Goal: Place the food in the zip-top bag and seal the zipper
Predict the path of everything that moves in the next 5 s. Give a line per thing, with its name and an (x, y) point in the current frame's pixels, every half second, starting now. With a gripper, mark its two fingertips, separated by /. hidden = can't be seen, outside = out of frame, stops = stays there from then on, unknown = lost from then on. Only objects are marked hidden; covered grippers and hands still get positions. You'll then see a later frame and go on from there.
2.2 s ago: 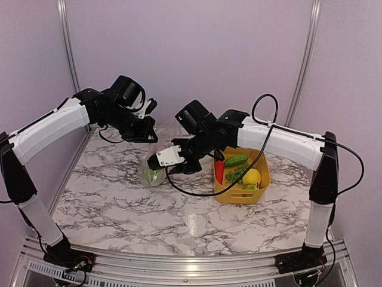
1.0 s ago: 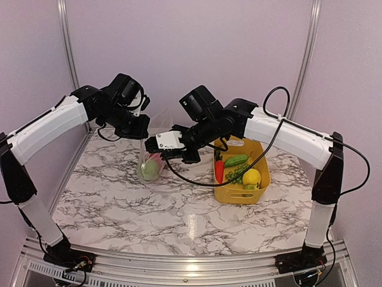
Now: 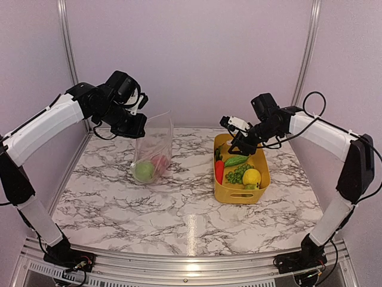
clear zip-top bag: (153, 150) (154, 151) (156, 152) (156, 153) (157, 154) (158, 155) (160, 155) stops
yellow lemon: (252, 178) (252, 178) (251, 178) (253, 179) (252, 174) (239, 149) (203, 119) (173, 121) (166, 135) (165, 156) (164, 162)
pale green round fruit: (144, 171) (145, 172) (145, 174) (146, 175) (146, 177) (147, 177) (150, 176) stops
robot's left gripper: (143, 135)/(143, 135) (144, 137)/(144, 137) (145, 139)/(145, 139) (146, 141)/(146, 141) (146, 142)/(146, 142) (147, 143)/(147, 143) (153, 142)/(153, 142) stops
robot's right gripper: (230, 152)/(233, 144) (241, 169)/(247, 155) (246, 178)/(254, 162) (248, 186)/(255, 170) (246, 178)/(252, 167) (232, 154)/(238, 144) (200, 124)/(203, 111) (171, 124)/(172, 109) (163, 144)/(165, 127) (161, 151)/(165, 129) (170, 170)/(168, 153)

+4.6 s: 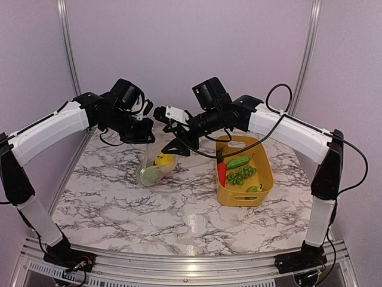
bunch of green grapes: (241, 175) (241, 175) (241, 175) (241, 175) (241, 175) (241, 175) (241, 175) (240, 175) (240, 174) (240, 169) (238, 149)
robot's left gripper: (154, 141)/(154, 141) (154, 141)/(154, 141) (149, 150)/(154, 150) (151, 144)/(151, 144) (150, 140)/(150, 140) (149, 140)/(149, 140) (149, 145)/(149, 145) stops
robot's right gripper: (163, 152)/(165, 132) (169, 170)/(167, 158) (164, 170)/(164, 170) (164, 169)/(164, 169) (179, 144)/(179, 136) (224, 149)/(225, 144) (238, 170)/(240, 159) (240, 182)/(242, 168) (242, 176)/(243, 168) (244, 168)/(244, 168) (243, 144)/(243, 144)

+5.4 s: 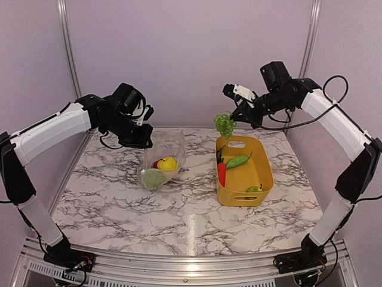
bunch of green grapes: (225, 124) (201, 108) (179, 119) (168, 136) (166, 159) (166, 173) (161, 174) (158, 176) (153, 179) stops
robot's left gripper: (151, 146)/(151, 146) (153, 146)/(153, 146) (153, 145)/(153, 145) (152, 144)/(152, 144) (153, 144)/(153, 144) (153, 144)/(153, 144) (153, 144)/(153, 144) (150, 144)/(154, 144) (142, 149)/(142, 149) (137, 143)/(146, 144) (137, 144)/(146, 144)
robot's right gripper: (231, 119)/(231, 119) (209, 99)/(209, 99) (181, 114)/(181, 114) (176, 127)/(176, 126) (168, 152)/(168, 152) (169, 159)/(168, 144) (178, 197)/(171, 180) (171, 183)/(171, 183) (168, 173)/(168, 173) (172, 163)/(172, 163) (173, 162)/(173, 162)

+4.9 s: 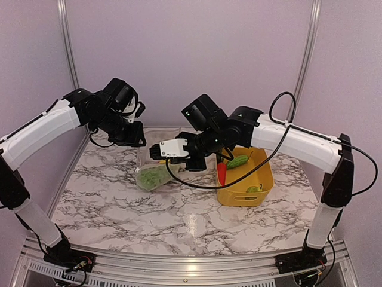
clear zip-top bag: (158, 158) (159, 158) (159, 160) (158, 164) (158, 165) stops
yellow lemon: (170, 167) (171, 165) (170, 167) (168, 171) (167, 173) stops
green pear: (254, 191) (254, 191) (254, 191) (254, 191) (254, 191) (254, 191) (255, 191) (246, 168) (222, 141) (182, 145) (163, 164)
robot's left gripper: (138, 144)/(145, 144) (138, 147)/(148, 148) (143, 146)/(143, 146) (145, 149)/(145, 149) (146, 150)/(146, 150) (146, 150)/(146, 150) (146, 150)/(146, 150) (146, 152)/(146, 152) (147, 151)/(147, 151) (149, 150)/(149, 150) (150, 150)/(150, 150)
robot's right gripper: (173, 162)/(173, 162) (172, 158)/(172, 158) (173, 164)/(172, 158) (215, 137)/(216, 129) (244, 170)/(246, 160) (249, 190)/(252, 177) (252, 198)/(256, 187) (243, 175)/(247, 167) (226, 138)/(230, 128) (179, 144)/(179, 129) (165, 164)/(166, 144)

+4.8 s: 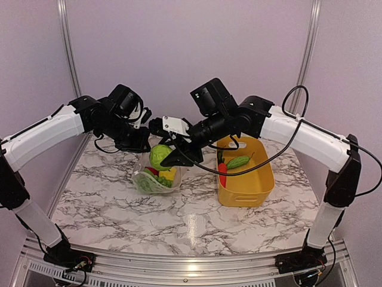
clear zip-top bag: (158, 167) (158, 168) (158, 169) (158, 169) (158, 168) (158, 164) (156, 159) (145, 154) (143, 155) (145, 159) (145, 161)
yellow lemon: (167, 175) (167, 175) (168, 175) (168, 175) (170, 176) (179, 177) (179, 176) (161, 168) (153, 168) (152, 170) (152, 171)
bunch of green grapes: (155, 184) (154, 184) (153, 185) (153, 185) (153, 184) (151, 181) (152, 179) (139, 172) (135, 174) (137, 178) (137, 181)
green pear: (162, 158) (164, 173) (165, 183) (165, 183) (164, 181) (163, 172) (162, 167) (149, 156) (143, 155) (144, 159) (145, 162)
pale green round fruit: (145, 179) (145, 178) (145, 178) (145, 178) (145, 178) (147, 178) (148, 176) (134, 169) (128, 171) (130, 175) (130, 178)
red pepper: (153, 173) (153, 173) (153, 173) (153, 173) (153, 173) hidden hidden hidden hidden hidden (149, 164)
robot's left gripper: (149, 150)/(149, 150) (149, 151)/(149, 151) (149, 151)/(149, 151) (149, 151)/(149, 151) (148, 151)/(148, 151) (145, 144)/(145, 144) (142, 133)/(142, 133) (133, 119)/(133, 119) (134, 133)/(134, 133) (134, 135)/(134, 135) (134, 140)/(134, 140)
robot's right gripper: (163, 163)/(162, 147) (164, 165)/(165, 137) (174, 191)/(169, 174) (176, 200)/(171, 186) (170, 191)/(170, 190) (162, 168)/(162, 168) (159, 155)/(159, 153) (161, 142)/(161, 141) (172, 152)/(172, 136) (231, 145)/(235, 133) (240, 158)/(240, 147)

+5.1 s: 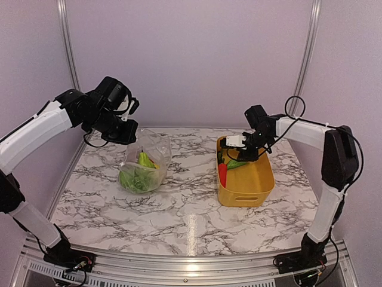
green pear: (145, 162) (145, 163) (146, 164) (146, 165) (147, 167) (147, 167) (147, 167) (146, 166) (146, 167) (148, 169) (149, 171)
bumpy green cucumber: (238, 162) (238, 162) (238, 162) (240, 152) (218, 120) (171, 137) (152, 157) (146, 175) (145, 181) stops
robot's right gripper: (238, 161)/(238, 151) (237, 164)/(236, 153) (238, 167)/(237, 159) (242, 159)/(242, 153) (221, 122)/(222, 115) (172, 128)/(170, 120) (153, 161)/(152, 155) (154, 165)/(152, 153) (155, 195)/(150, 177) (156, 185)/(154, 168) (157, 180)/(154, 163)

